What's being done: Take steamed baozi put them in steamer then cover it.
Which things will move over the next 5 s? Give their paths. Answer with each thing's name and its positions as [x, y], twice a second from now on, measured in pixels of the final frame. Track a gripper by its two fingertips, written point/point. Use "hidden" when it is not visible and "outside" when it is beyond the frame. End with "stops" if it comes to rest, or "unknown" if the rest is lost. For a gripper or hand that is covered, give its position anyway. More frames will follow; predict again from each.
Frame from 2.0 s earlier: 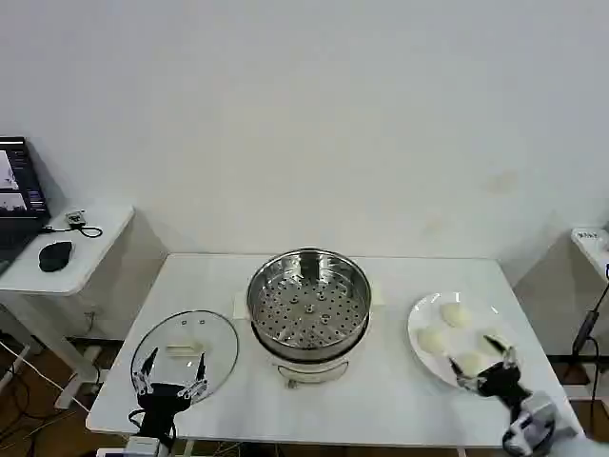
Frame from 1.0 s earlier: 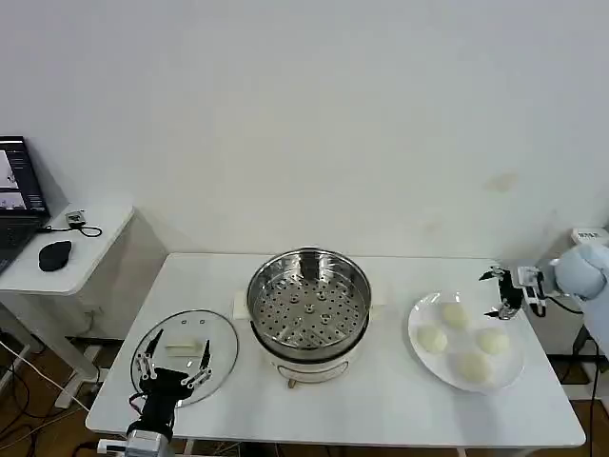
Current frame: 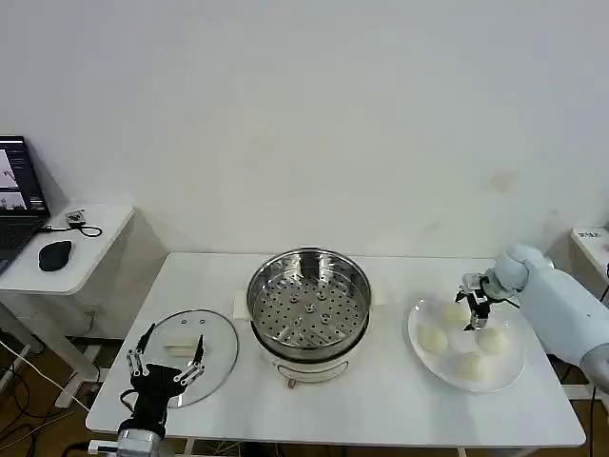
white baozi: [456, 315] [456, 313] [414, 289] [372, 264] [332, 249] [304, 268] [301, 275] stops
robot's left gripper: [161, 323]/[203, 332] [162, 322]/[204, 332] [163, 321]/[204, 331] [158, 323]/[199, 333] [153, 328]/[194, 335] [148, 330]/[190, 335] [147, 329]/[189, 334] [149, 327]/[192, 332] [156, 318]/[198, 325] [167, 319]/[207, 327] [166, 322]/[206, 330]
robot's right gripper: [459, 329]/[453, 307] [459, 324]/[453, 305] [457, 283]/[449, 261] [386, 248]/[375, 227] [323, 270]/[305, 254] [311, 281]/[291, 269] [316, 285]/[290, 272] [315, 265]/[288, 248] [397, 267]/[378, 240] [445, 318]/[432, 287] [450, 348]/[439, 318]

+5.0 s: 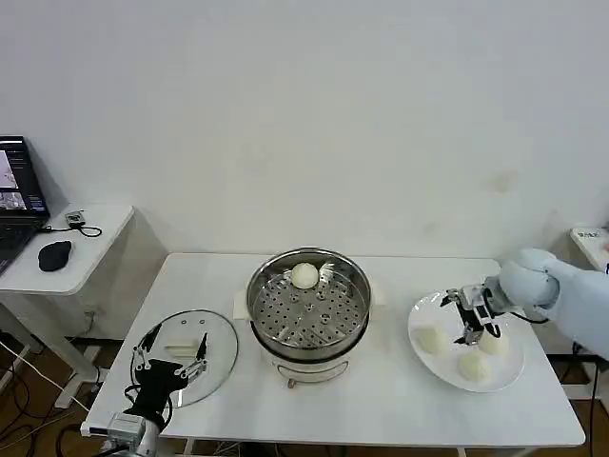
white baozi: [432, 339] [432, 339] [430, 337] [430, 325] [426, 283] [360, 252] [296, 282] [276, 300] [274, 304] stops
robot's left gripper: [166, 322]/[206, 330] [164, 322]/[204, 330] [164, 323]/[204, 331] [163, 322]/[203, 330] [163, 319]/[202, 327] [156, 315]/[196, 322] [151, 314]/[192, 321] [153, 314]/[193, 321] [152, 314]/[193, 321] [156, 313]/[197, 321] [163, 318]/[203, 326]
robot's right gripper: [450, 348]/[439, 318] [440, 356]/[431, 327] [428, 351]/[423, 331] [437, 338]/[431, 318] [416, 282]/[411, 260] [329, 268]/[325, 245] [280, 305]/[278, 283] [270, 317]/[268, 296] [275, 316]/[272, 287] [331, 292]/[322, 261] [432, 315]/[421, 283]

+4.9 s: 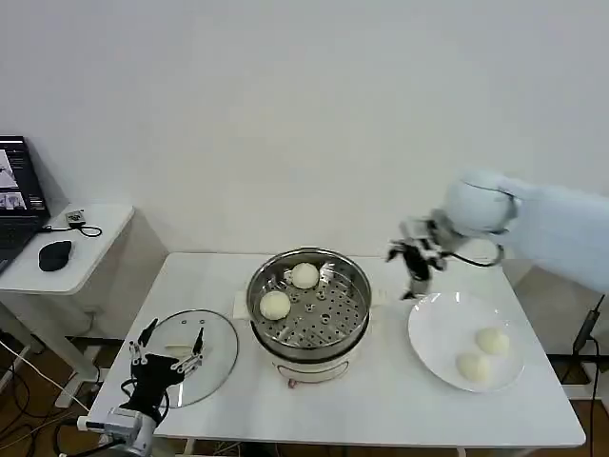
white baozi: [472, 366] [472, 366] [472, 366] [472, 366] [471, 354] [468, 324] [439, 295] [369, 270] [323, 287] [307, 324] [311, 331]
robot's left gripper: [163, 317]/[203, 325] [165, 323]/[204, 331] [164, 327]/[203, 335] [162, 328]/[201, 336] [162, 328]/[201, 335] [162, 326]/[201, 333] [158, 323]/[197, 330] [150, 323]/[190, 330] [143, 323]/[184, 330] stops
robot's right gripper: [414, 308]/[403, 276] [476, 358]/[465, 325] [490, 385]/[479, 352] [481, 387]/[471, 355] [477, 382]/[469, 357] [477, 355]/[470, 329] [444, 285]/[436, 259] [366, 266]/[353, 242] [324, 311]/[303, 292] [319, 340]/[295, 323] [326, 348]/[297, 330]

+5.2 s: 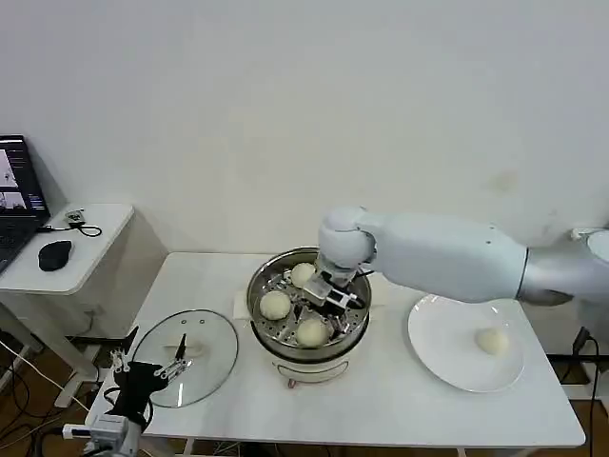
white baozi: [492, 341] [492, 341] [492, 341] [492, 341] [492, 341] [492, 341] [492, 339] [487, 330] [460, 291] [430, 261] [392, 274]
robot's left gripper: [144, 324]/[185, 330] [144, 321]/[185, 328] [153, 315]/[193, 324] [155, 317]/[195, 326] [152, 320]/[192, 329] [152, 322]/[192, 331] [152, 323]/[192, 331] [152, 322]/[191, 330] [152, 318]/[192, 327] [151, 314]/[192, 323] [148, 313]/[188, 321]
robot's right gripper: [328, 346]/[298, 328] [340, 306]/[317, 280] [431, 297]/[416, 267] [494, 331]/[481, 300] [507, 347]/[497, 318] [496, 355]/[487, 326] [492, 356]/[484, 329] [496, 353]/[489, 330] [488, 315]/[480, 291] [410, 273]/[403, 247] [341, 282]/[338, 257]

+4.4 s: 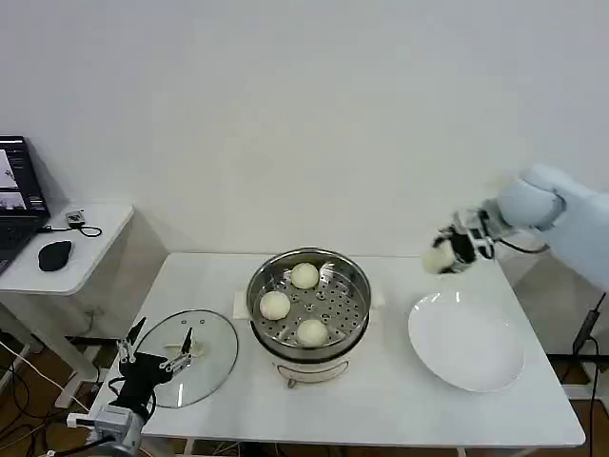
white baozi: [438, 259] [400, 272] [362, 284] [332, 294] stops
robot's left gripper: [151, 315]/[191, 324] [148, 313]/[189, 321] [144, 311]/[185, 320] [144, 313]/[184, 322] [145, 313]/[186, 322] [145, 313]/[186, 322] [143, 319]/[183, 326] [139, 325]/[176, 338] [158, 330]/[177, 351] [175, 337]/[184, 359] [182, 332]/[189, 354]
robot's right gripper: [428, 274]/[421, 249] [349, 278]/[345, 252] [327, 302]/[325, 278] [330, 310]/[328, 287] [334, 312]/[332, 283] [333, 295]/[332, 265] [316, 257]/[328, 226] [367, 242]/[398, 224] [469, 297]/[507, 292] [492, 321]/[533, 319] [501, 332]/[543, 331]

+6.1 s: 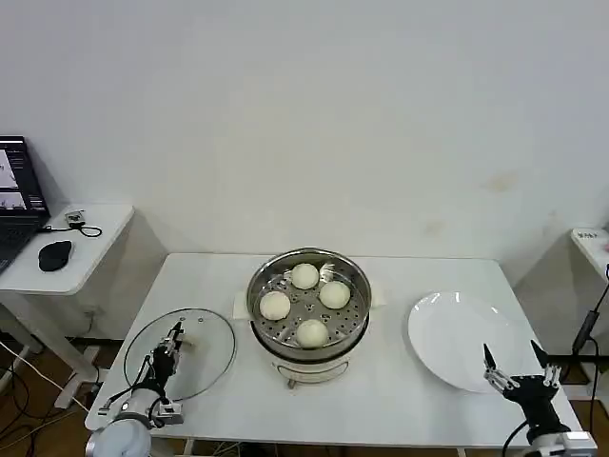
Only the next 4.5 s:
glass lid with cream handle: [180, 355] [167, 343] [156, 317] [186, 292] [244, 282] [290, 285] [306, 294] stops
robot's left gripper: [186, 330]/[186, 330] [178, 322]/[178, 322] [155, 289]/[155, 289] [184, 260]/[184, 260] [250, 252]/[250, 252] [300, 257]/[300, 257] [315, 267]/[315, 267] stops
robot's right gripper: [489, 339]/[530, 337] [484, 336]/[525, 333] [478, 335]/[518, 331] [465, 335]/[505, 331] [449, 339]/[487, 334] [439, 343]/[476, 336] [433, 345]/[469, 338] [431, 346]/[467, 339] [427, 347]/[462, 340] [424, 348]/[459, 341]

